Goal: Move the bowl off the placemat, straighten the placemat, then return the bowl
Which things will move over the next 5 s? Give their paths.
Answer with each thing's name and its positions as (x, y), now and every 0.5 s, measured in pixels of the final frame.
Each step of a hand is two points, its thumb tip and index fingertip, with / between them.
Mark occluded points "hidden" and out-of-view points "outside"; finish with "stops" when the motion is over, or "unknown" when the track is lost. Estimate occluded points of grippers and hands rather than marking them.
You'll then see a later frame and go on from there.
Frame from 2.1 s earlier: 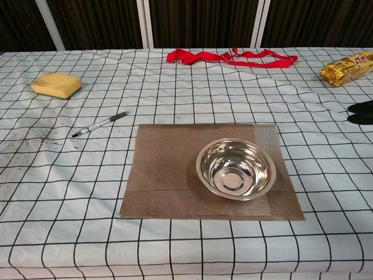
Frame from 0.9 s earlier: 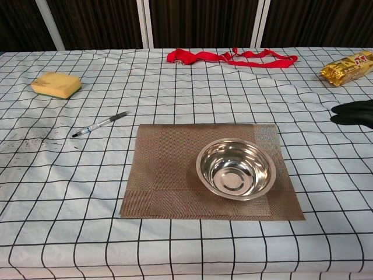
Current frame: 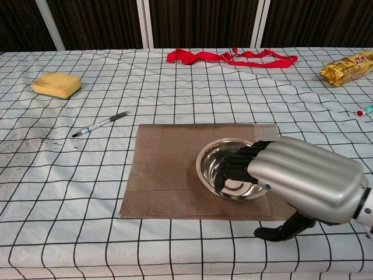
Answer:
steel bowl: (235, 169) (235, 169) (235, 168) (256, 155) (309, 125) (346, 101) (370, 113) (372, 130) (372, 134) stops
right robot hand: (255, 233)/(218, 190) (247, 209)/(223, 180) (248, 198)/(237, 185) (271, 169)/(264, 164) (324, 108)/(316, 108) (365, 80)/(361, 78) outside outside outside (330, 188)/(279, 119) (282, 208)/(232, 146)

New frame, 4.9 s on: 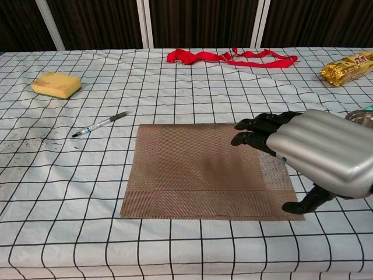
brown woven placemat: (210, 173) (210, 173) (210, 173) (210, 173) (209, 173) (206, 171) (203, 169) (203, 169) (203, 169) (203, 168) (201, 161)
right robot hand: (283, 208)/(232, 143) (284, 211)/(237, 151) (293, 215)/(246, 156) (293, 218)/(248, 161) (290, 217)/(248, 164) (277, 210)/(240, 163) (259, 195)/(229, 157) (251, 177)/(230, 145) (255, 172)/(253, 169) (250, 163)/(248, 158) (226, 121)/(225, 112)

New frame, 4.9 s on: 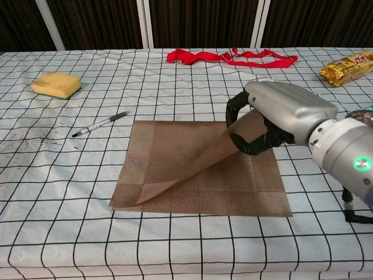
brown woven placemat: (202, 167) (198, 138) (202, 131) (207, 139) (203, 148) stops
left robot hand: outside outside outside outside outside outside outside (21, 69)/(29, 12) (63, 140)/(90, 88) (94, 195)/(136, 149) (105, 207)/(148, 164)
right robot hand: (232, 136)/(230, 128) (204, 60)/(207, 47) (234, 53)/(238, 42) (247, 54)/(254, 40) (242, 67)/(250, 27) (284, 83)/(284, 15) outside outside outside outside outside

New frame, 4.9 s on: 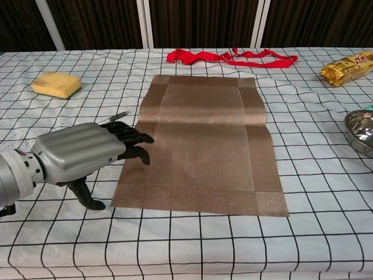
brown woven placemat: (203, 148) (203, 148) (203, 148) (206, 147) (207, 147) (207, 148) (207, 155) (210, 173) (195, 195) (160, 185) (146, 168)
left robot hand: (104, 207)/(147, 163) (109, 207)/(151, 166) (115, 206)/(147, 177) (132, 194)/(150, 180) (137, 193)/(144, 185) (138, 195)/(143, 187) (142, 209)/(148, 201) (138, 241)/(148, 231) (101, 265)/(114, 255) (60, 199)/(68, 190) (61, 134)/(64, 129)

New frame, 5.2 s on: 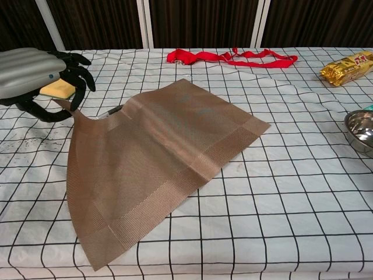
brown woven placemat: (146, 161) (152, 141) (143, 124) (145, 124) (146, 128) stops
clear pen with black grip: (104, 116) (104, 108) hidden hidden hidden hidden hidden hidden hidden hidden hidden
left robot hand: (72, 114)/(73, 110) (89, 81)/(89, 78) (76, 56)/(84, 53) (71, 57)/(79, 31) (45, 63)/(45, 20) outside outside outside outside outside outside
right robot hand: outside outside outside outside outside outside (303, 127)/(275, 82) (283, 134)/(257, 94) (263, 138)/(239, 101) (262, 142)/(240, 108) (260, 146)/(241, 116)

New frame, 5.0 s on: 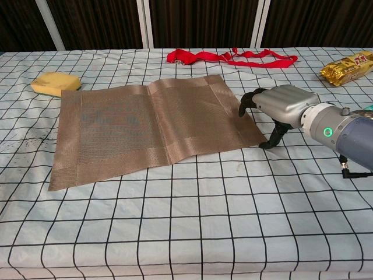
brown woven placemat: (146, 128) (145, 128) (144, 127) (144, 127) (143, 127) (146, 130) (161, 139) (179, 151) (184, 159) (190, 165) (190, 162)
right robot hand: (260, 146)/(241, 116) (257, 145)/(237, 114) (248, 141)/(232, 116) (243, 134)/(238, 123) (240, 131)/(242, 127) (245, 135)/(248, 131) (266, 147)/(269, 142) (280, 178)/(284, 173) (283, 204)/(287, 198) (291, 211)/(296, 205) (298, 194)/(302, 188)

